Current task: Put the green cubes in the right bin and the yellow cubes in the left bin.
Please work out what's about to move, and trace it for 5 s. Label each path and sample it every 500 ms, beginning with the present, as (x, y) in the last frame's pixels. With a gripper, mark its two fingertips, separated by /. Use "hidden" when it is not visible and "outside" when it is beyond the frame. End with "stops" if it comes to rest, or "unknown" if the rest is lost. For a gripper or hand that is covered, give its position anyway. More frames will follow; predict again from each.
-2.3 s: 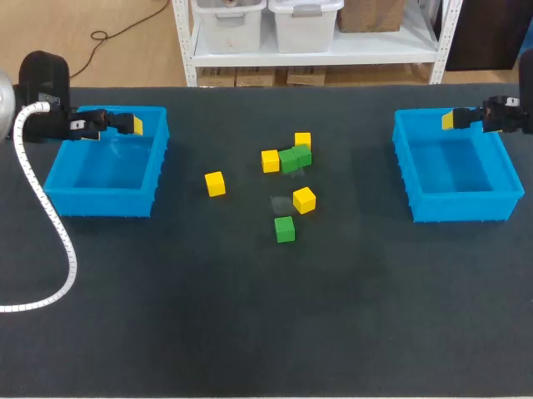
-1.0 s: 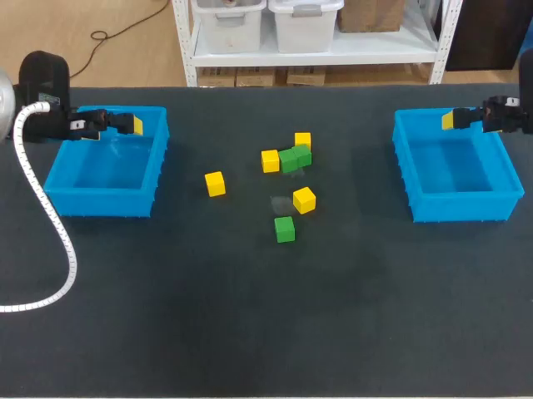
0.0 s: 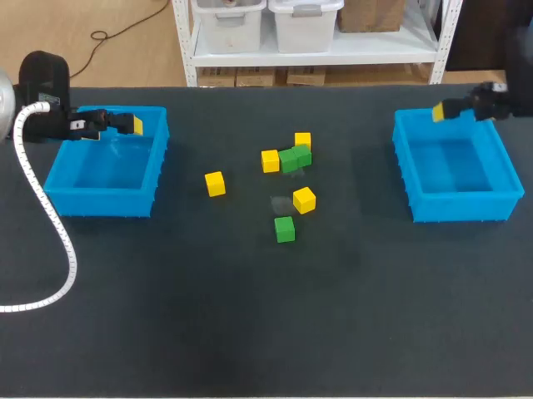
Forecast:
robot's right gripper: (436, 116)/(475, 116) (362, 113)/(403, 107) (320, 136)/(365, 129) (301, 180)/(349, 172) (287, 211)/(336, 201) (280, 217)/(327, 206) (279, 223)/(324, 212) (270, 233)/(316, 218) (269, 239)/(314, 225) (267, 243)/(306, 228) (276, 236)/(292, 230)

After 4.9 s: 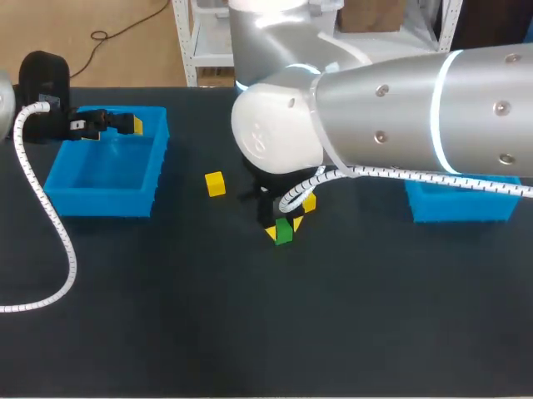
green cube: (284, 231) (294, 172) (331, 138) (408, 139) (457, 156) (461, 180) stops
robot's left gripper: (99, 136)/(138, 131) (99, 136)/(138, 131) (99, 136)/(138, 131) (97, 147)/(136, 140) (108, 155)/(147, 149) stops
robot's right gripper: (276, 236)/(292, 230) (265, 195)/(280, 189) (334, 124)/(352, 123) (420, 132)/(437, 137) (442, 142)/(468, 156) (423, 100)/(469, 117) (350, 36)/(400, 32) (303, 59)/(341, 35) (306, 111)/(323, 74) (310, 141)/(305, 103) (312, 153)/(291, 124)

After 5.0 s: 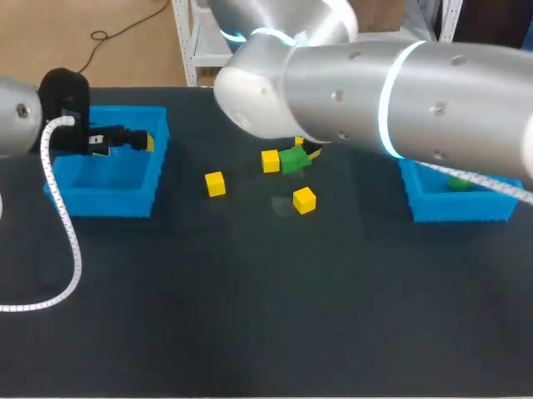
green cube: (288, 160) (288, 160) (288, 160) (289, 162) (289, 164) (298, 150) (334, 104) (389, 85) (439, 120) (443, 153) (438, 177)
robot's right gripper: (312, 153)/(291, 124) (300, 154)/(286, 124) (292, 166)/(281, 136) (294, 177)/(285, 147) (293, 174)/(288, 149) (288, 158)/(287, 147) (314, 93)/(318, 81) (394, 90)/(404, 79) (435, 131)/(451, 124) (409, 121)/(447, 104) (331, 118)/(370, 96)

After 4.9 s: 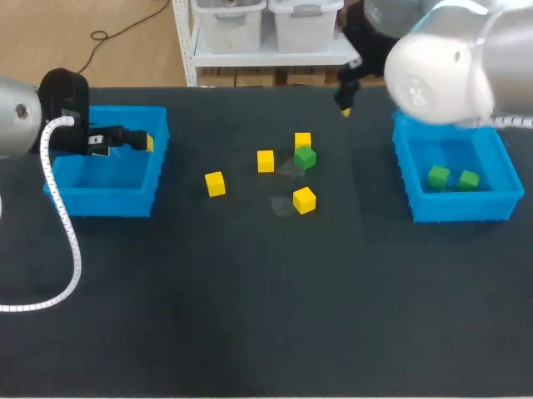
green cube: (306, 158) (306, 158) (306, 158) (306, 158) (306, 157) (312, 144) (350, 98) (422, 96) (448, 132) (416, 157) (416, 157)
robot's right gripper: (343, 112)/(384, 91) (303, 150)/(338, 126) (292, 163)/(326, 145) (289, 164)/(323, 146) (291, 168)/(319, 154) (298, 151)/(310, 145) (341, 94)/(356, 89) (422, 99)/(439, 97) (439, 136)/(455, 136) (382, 131)/(415, 128) (349, 150)/(381, 135)

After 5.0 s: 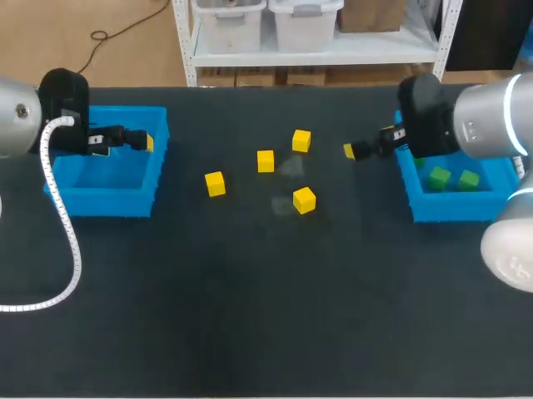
yellow cube: (215, 184) (215, 184) (215, 184) (215, 184) (215, 184) (215, 184) (215, 184) (215, 184) (215, 184) (215, 184) (211, 171)
robot's left gripper: (108, 152)/(149, 148) (108, 152)/(149, 148) (108, 152)/(149, 148) (108, 152)/(149, 148) (108, 152)/(149, 148) (108, 152)/(149, 148) (146, 142)/(185, 155) (184, 140)/(217, 162) (201, 165)/(230, 189) (199, 168)/(221, 198) (210, 176)/(221, 189)
robot's right gripper: (349, 150)/(381, 135) (353, 150)/(381, 132) (354, 149)/(379, 131) (385, 110)/(409, 95) (420, 113)/(444, 100) stops

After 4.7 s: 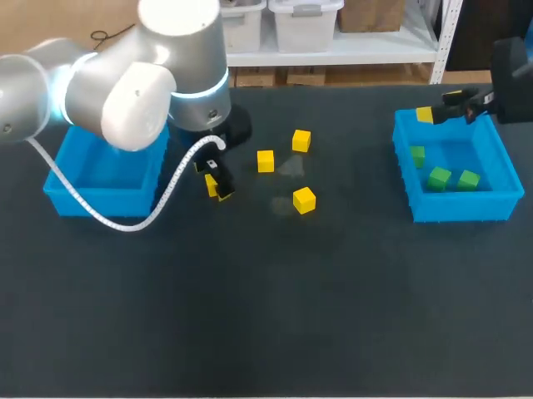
yellow cube: (215, 184) (209, 163) (154, 121) (103, 142) (87, 173) (81, 176) stops
robot's left gripper: (202, 172)/(222, 197) (213, 169)/(222, 180) (153, 104)/(167, 114) (82, 110)/(106, 117) (140, 85)/(185, 105) (221, 109)/(257, 135) (234, 124)/(272, 144) (233, 143)/(275, 155) (245, 152)/(287, 162) (244, 160)/(286, 171) (247, 166)/(271, 173)

